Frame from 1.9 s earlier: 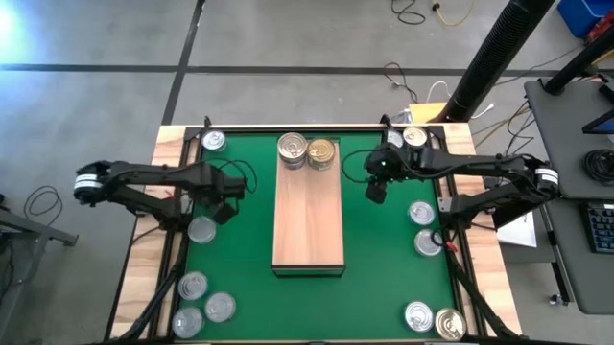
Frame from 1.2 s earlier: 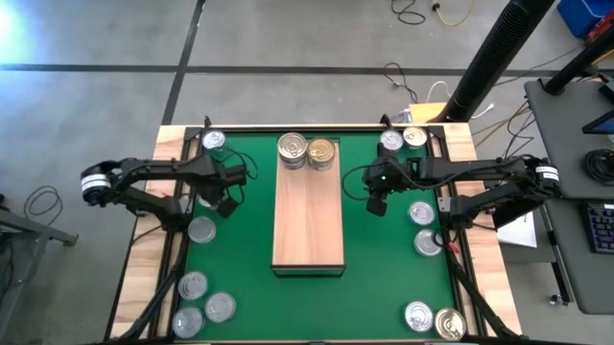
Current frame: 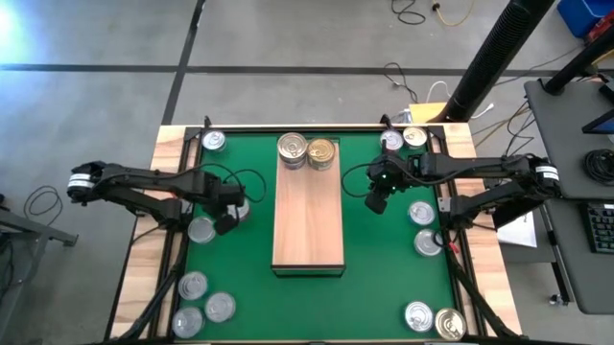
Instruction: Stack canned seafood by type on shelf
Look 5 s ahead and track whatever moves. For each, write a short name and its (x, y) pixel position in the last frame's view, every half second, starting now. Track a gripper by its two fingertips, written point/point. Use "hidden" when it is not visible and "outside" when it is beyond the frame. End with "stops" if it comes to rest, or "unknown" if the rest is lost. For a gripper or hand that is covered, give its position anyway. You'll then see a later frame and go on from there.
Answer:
silver can with red label: (238, 209) (237, 210) (236, 211) (244, 207) (251, 204) (258, 202) (264, 204) hidden hidden hidden hidden
robot's left gripper: (220, 210)/(220, 210) (208, 211)/(208, 211) (206, 213)/(206, 213) (223, 213)/(223, 213) (238, 211)/(238, 211) (236, 194)/(236, 194) (260, 200)/(260, 200) (282, 214)/(282, 214) (285, 227)/(285, 227) (298, 225)/(297, 231) (310, 222)/(309, 232)
robot's right gripper: (368, 188)/(369, 186) (368, 188)/(369, 186) (371, 194)/(372, 192) (370, 198)/(371, 197) (375, 208)/(376, 205) (367, 211)/(369, 206) (364, 216)/(364, 212) (346, 213)/(347, 205) (337, 220)/(340, 210) (327, 230)/(328, 214) (324, 235)/(325, 215)

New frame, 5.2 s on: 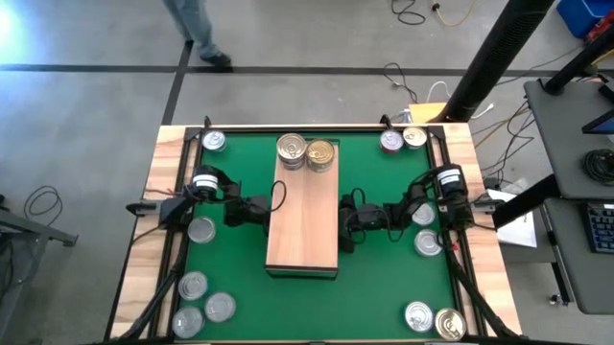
silver can with red label: hidden hidden hidden hidden (339, 221) (345, 206) (332, 204) (314, 200) (306, 199) stops
robot's left gripper: (310, 221)/(309, 230) (310, 217)/(310, 225) (313, 214)/(313, 223) (313, 216)/(314, 225) (275, 206)/(277, 214) (276, 213)/(277, 218) (277, 217)/(277, 223) (257, 197)/(259, 203) (277, 182)/(278, 189) (308, 192)/(308, 197) (308, 203)/(307, 208)
robot's right gripper: (323, 235)/(324, 214) (324, 231)/(326, 209) (324, 235)/(325, 213) (323, 233)/(325, 213) (349, 229)/(353, 208) (360, 203)/(369, 181) (323, 214)/(328, 190) (309, 209)/(315, 185) (305, 210)/(310, 186) (303, 216)/(308, 192) (308, 218)/(312, 194)

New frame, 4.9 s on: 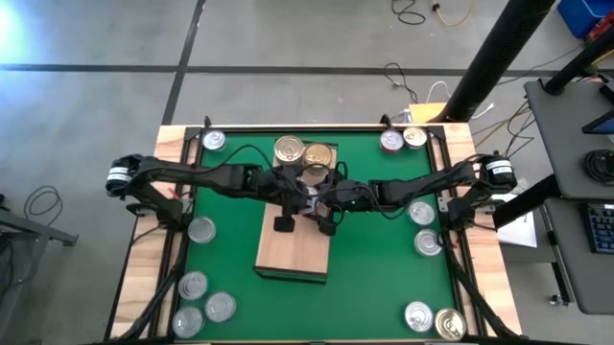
silver can with red label: (307, 200) (307, 200) (295, 193) (286, 187) (282, 184) (285, 184) (292, 186) stops
silver can with red label: (391, 142) (391, 142) (391, 142) (391, 142) (391, 142) (391, 142) (391, 142) hidden hidden (340, 224) hidden
robot's left gripper: (309, 203)/(309, 208) (304, 200)/(303, 205) (294, 197)/(294, 202) (283, 182)/(283, 187) (264, 181)/(264, 186) (271, 173)/(272, 178) (269, 184)/(269, 189) (263, 237)/(262, 242) (257, 254)/(256, 259) (265, 239)/(264, 243) (276, 239)/(275, 245)
robot's right gripper: (306, 218)/(310, 194) (311, 219)/(314, 195) (317, 222)/(321, 198) (328, 216)/(331, 191) (335, 214)/(339, 189) (355, 201)/(363, 178) (374, 162)/(391, 148) (389, 139)/(390, 139) (383, 162)/(383, 162) (376, 185)/(376, 185) (360, 229)/(360, 229)

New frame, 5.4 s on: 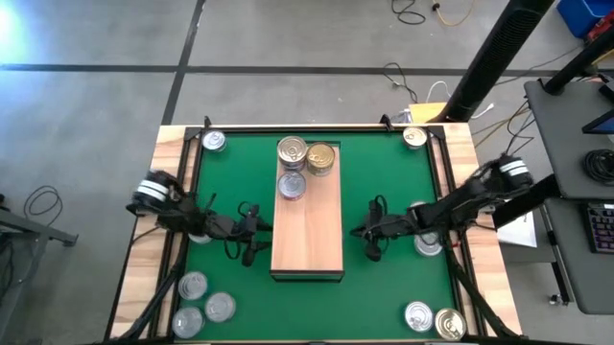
silver can with red label: hidden hidden hidden hidden hidden hidden hidden hidden hidden (340, 231) (362, 213)
robot's left gripper: (279, 233)/(278, 245) (282, 231)/(282, 248) (296, 233)/(297, 246) (309, 234)/(310, 246) (309, 230)/(311, 243) (311, 229)/(313, 242) (311, 232)/(313, 245) (312, 233)/(313, 245) (312, 232)/(314, 244) (283, 222)/(286, 234) (270, 210)/(273, 223)
robot's right gripper: (350, 232)/(350, 232) (330, 236)/(330, 236) (348, 234)/(348, 233) (338, 245)/(338, 232) (327, 248)/(327, 226) (323, 243)/(324, 221) (322, 247)/(322, 224) (320, 244)/(321, 221) (320, 244)/(321, 222) (333, 245)/(335, 224) (367, 230)/(372, 209)

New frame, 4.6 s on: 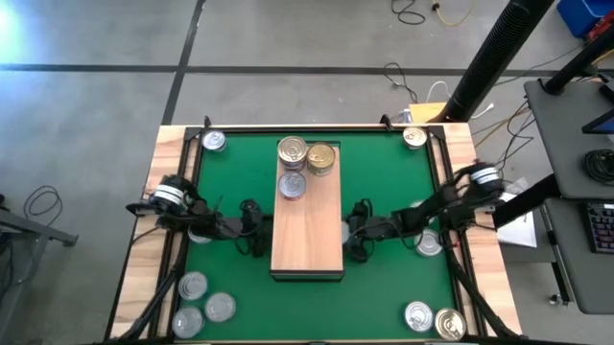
silver can with red label: (340, 231) (368, 209) (355, 200) (329, 201) (303, 197) (298, 186) (299, 182) (293, 182) stops
robot's left gripper: (277, 218)/(280, 230) (267, 204)/(271, 217) (261, 207)/(264, 218) (243, 205)/(244, 215) (245, 202)/(245, 215) (250, 173)/(253, 192) (265, 159)/(270, 182) (281, 165)/(285, 187) (289, 162)/(294, 183) (292, 162)/(298, 181) (284, 154)/(290, 174)
robot's right gripper: (338, 245)/(340, 224) (369, 222)/(376, 201) (352, 208)/(358, 183) (323, 213)/(330, 188) (296, 208)/(304, 183) (295, 197)/(304, 173) (297, 195)/(305, 172) (288, 194)/(298, 172) stops

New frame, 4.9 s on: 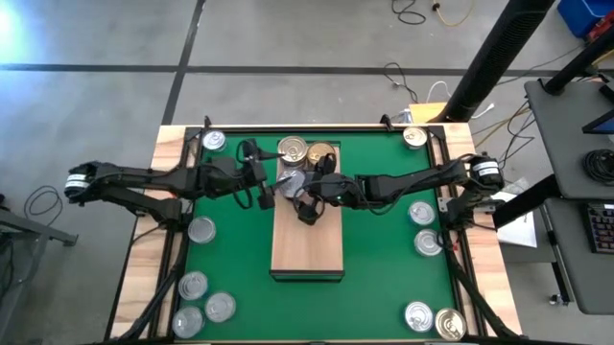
robot's left gripper: (286, 156)/(292, 176) (282, 159)/(287, 178) (285, 160)/(291, 180) (294, 161)/(298, 181) (292, 159)/(296, 179) (289, 163)/(293, 182) (294, 175)/(295, 195) (294, 180)/(294, 199) (293, 181)/(294, 200) (295, 186)/(296, 204) (294, 189)/(294, 207)
robot's right gripper: (288, 195)/(297, 172) (293, 191)/(303, 168) (290, 190)/(300, 168) (288, 195)/(297, 173) (285, 194)/(294, 171) (285, 196)/(294, 174) (285, 200)/(293, 178) (284, 202)/(292, 178) (288, 206)/(296, 182) (291, 208)/(299, 183) (294, 203)/(301, 176)

